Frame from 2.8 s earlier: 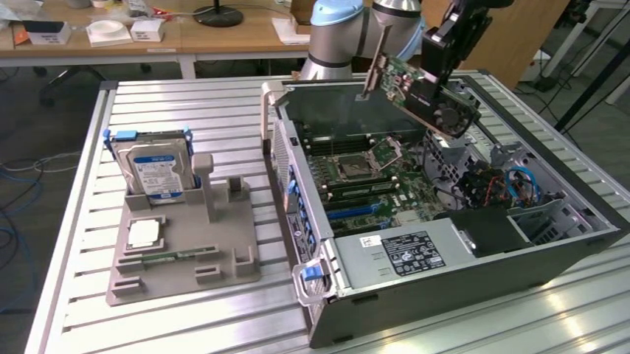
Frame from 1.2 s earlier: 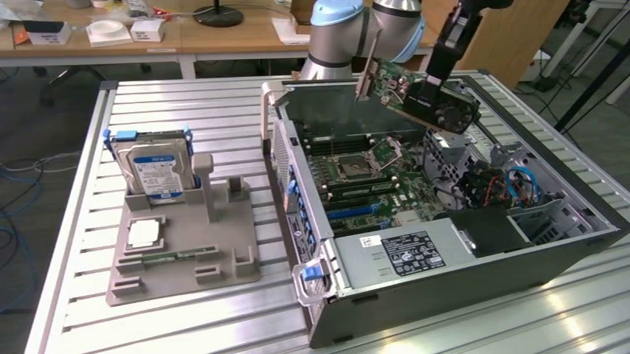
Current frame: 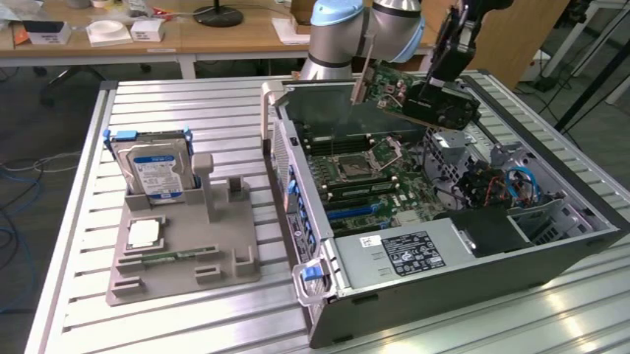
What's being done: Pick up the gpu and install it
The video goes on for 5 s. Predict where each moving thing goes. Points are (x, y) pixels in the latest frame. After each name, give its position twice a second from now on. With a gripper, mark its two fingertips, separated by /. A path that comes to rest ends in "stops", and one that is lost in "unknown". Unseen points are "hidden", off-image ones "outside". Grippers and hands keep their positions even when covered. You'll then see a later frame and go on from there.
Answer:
graphics card: (413, 97) (411, 98) (411, 99) (410, 100) (408, 100) (408, 102) (407, 103) (406, 105) (406, 106) stops

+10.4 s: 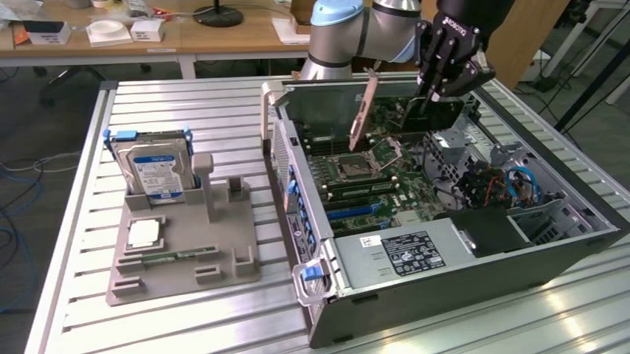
graphics card: (404, 113) (404, 113) (405, 114) (404, 118) (400, 123) (391, 129) (387, 133) (385, 137) (384, 140) (383, 145) (382, 151)
gripper: (419, 107)/(424, 114) (418, 107)/(424, 114) (421, 108)/(426, 115) (421, 111)/(426, 118) (416, 115)/(421, 123) (407, 121)/(411, 128) (402, 127)/(406, 134) (400, 130)/(404, 138) (399, 133)/(404, 140) (398, 138)/(402, 146) (397, 144)/(401, 151)

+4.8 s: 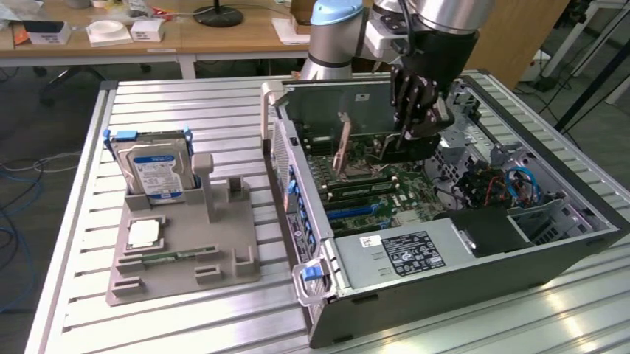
graphics card: (382, 148) (381, 156) (380, 162) (376, 166) (372, 170) (369, 173) (366, 178) (363, 182) (360, 186) (357, 190) (355, 193)
gripper: (397, 142)/(401, 149) (397, 148)/(401, 156) (394, 155)/(399, 163) (387, 159)/(391, 167) (383, 164)/(386, 171) (380, 168)/(383, 176) (377, 172)/(381, 180) (375, 177)/(379, 184) (373, 181)/(377, 189) (368, 184)/(372, 192) (366, 186)/(369, 194)

